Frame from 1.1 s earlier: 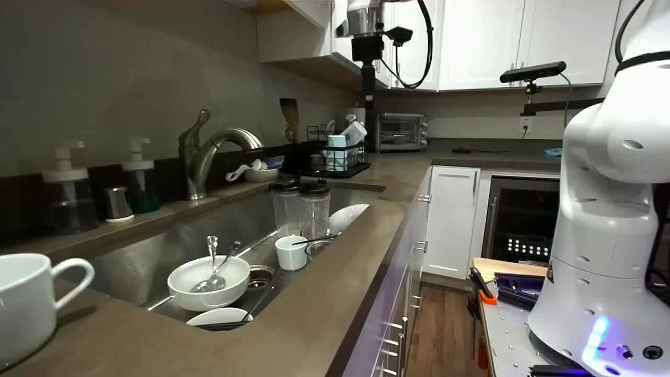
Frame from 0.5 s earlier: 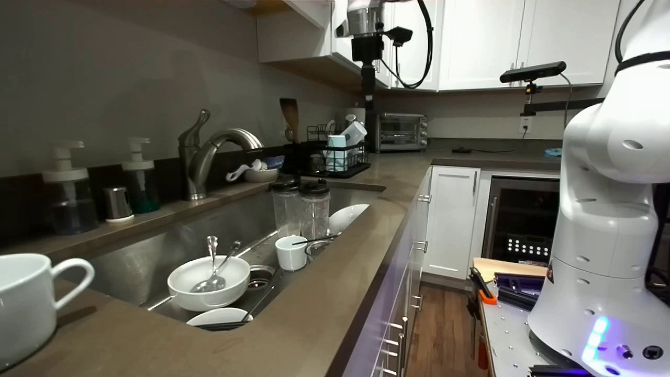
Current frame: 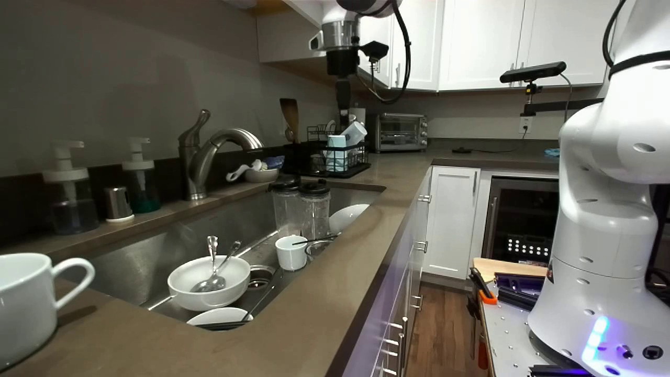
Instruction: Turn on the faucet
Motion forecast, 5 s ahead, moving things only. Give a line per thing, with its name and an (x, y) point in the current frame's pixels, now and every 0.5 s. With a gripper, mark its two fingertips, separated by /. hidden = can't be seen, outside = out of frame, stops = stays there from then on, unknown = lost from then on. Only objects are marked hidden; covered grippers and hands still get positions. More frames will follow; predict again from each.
gripper: (345, 121)/(345, 126) (301, 126)/(295, 134) (289, 133)/(279, 140) (288, 133)/(279, 141) (269, 119)/(258, 126) (244, 111)/(228, 116) (215, 112)/(203, 114) (214, 124)/(211, 124) (207, 127)/(207, 127) stops

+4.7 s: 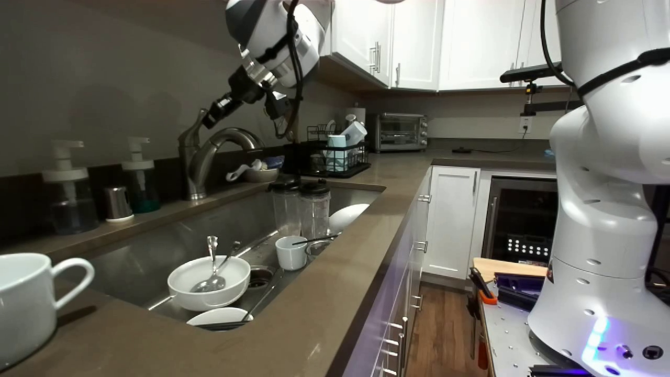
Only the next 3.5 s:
gripper: (207, 126)/(206, 126) (206, 125)/(205, 126) (200, 121)/(199, 121) (177, 90)/(176, 90) (204, 97)/(203, 97) (239, 112)/(238, 112) (271, 131)/(270, 132) (303, 155)/(303, 156)

